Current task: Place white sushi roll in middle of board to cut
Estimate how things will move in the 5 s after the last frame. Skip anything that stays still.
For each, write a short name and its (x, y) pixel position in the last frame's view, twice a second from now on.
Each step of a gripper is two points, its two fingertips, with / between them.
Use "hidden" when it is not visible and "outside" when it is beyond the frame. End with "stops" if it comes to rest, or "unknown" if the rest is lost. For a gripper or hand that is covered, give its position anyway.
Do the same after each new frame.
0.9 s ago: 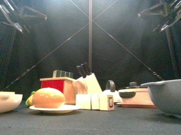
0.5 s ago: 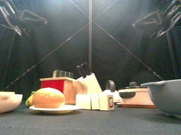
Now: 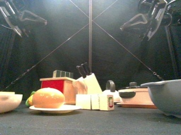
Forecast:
white toy sushi roll: (95, 102) (95, 102) (95, 102) (95, 102) (95, 102) (95, 102) (95, 102) (94, 101) (94, 100) (91, 91) (90, 85)
robot's left gripper: (45, 22)/(45, 22) (46, 24)/(46, 24) (46, 24)/(46, 24) (46, 26)/(44, 23) (46, 27)/(44, 24) (45, 27)/(44, 24) (45, 28)/(44, 25) (45, 28)/(44, 25) (45, 28)/(44, 25) (44, 30)/(43, 27) (44, 30)/(43, 27)
robot's right gripper: (124, 27)/(124, 27) (115, 33)/(116, 33) (108, 38)/(108, 38) (110, 52)/(110, 53) (106, 64)/(111, 70) (95, 76)/(104, 81) (90, 88)/(99, 90) (88, 97)/(98, 98) (87, 93)/(95, 95) (85, 83)/(93, 86) (84, 78)/(92, 82)

